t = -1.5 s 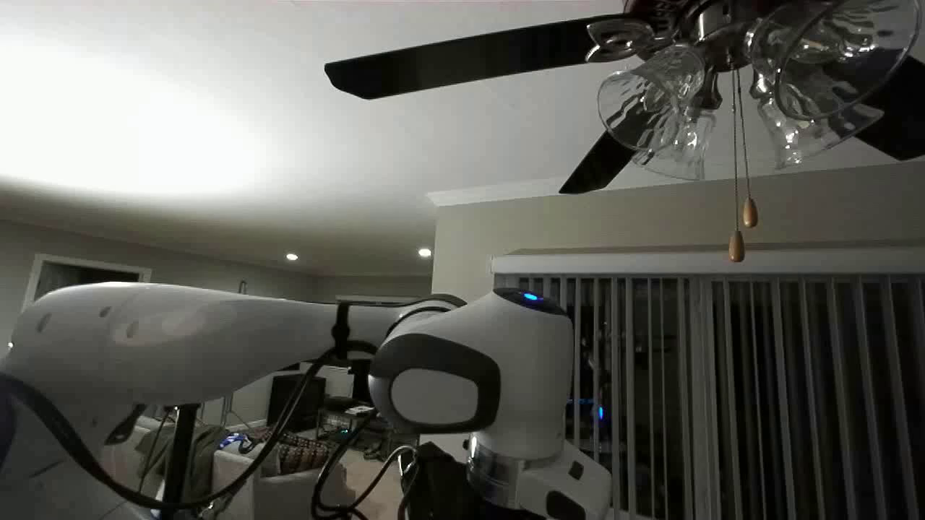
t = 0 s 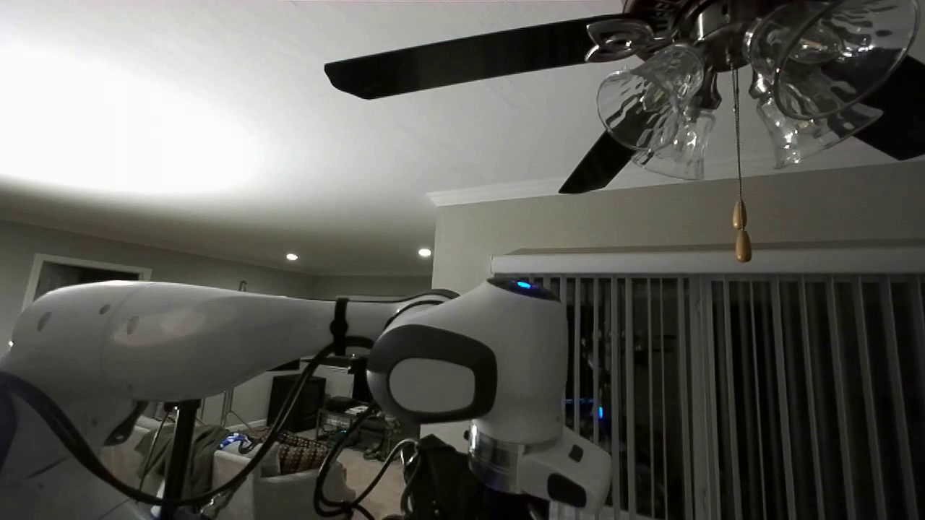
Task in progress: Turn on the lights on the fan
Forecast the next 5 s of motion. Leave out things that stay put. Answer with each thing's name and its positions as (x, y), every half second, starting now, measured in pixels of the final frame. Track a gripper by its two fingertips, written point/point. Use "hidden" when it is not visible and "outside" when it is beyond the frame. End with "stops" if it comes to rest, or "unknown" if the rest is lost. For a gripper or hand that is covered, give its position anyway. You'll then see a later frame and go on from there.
gripper: outside (550, 451)/(511, 427) (564, 406)/(522, 396) (564, 407)/(522, 396) (564, 407)/(522, 396) (574, 374)/(531, 371) (596, 306)/(557, 320) (650, 278)/(612, 299) (687, 251)/(650, 275) (733, 219)/(693, 247) (760, 231)/(716, 258)

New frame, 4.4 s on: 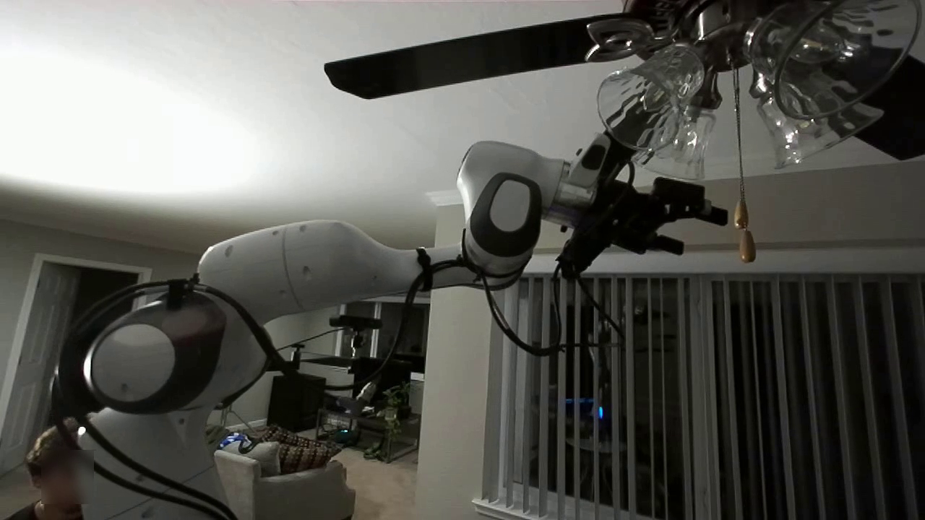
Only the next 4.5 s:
wooden knob of the long pull chain: (747, 246) (738, 246) (746, 246) (736, 246) (739, 246) (755, 253) (763, 252) (729, 244) (728, 241) (737, 239)
gripper: (725, 220)/(685, 248) (757, 229)/(713, 256) (762, 230)/(729, 250) (755, 230)/(744, 237) (754, 232)/(748, 235) (774, 239)/(767, 243) (790, 244)/(780, 249) (826, 326)/(784, 334) (820, 371)/(760, 372) (830, 414)/(764, 407)

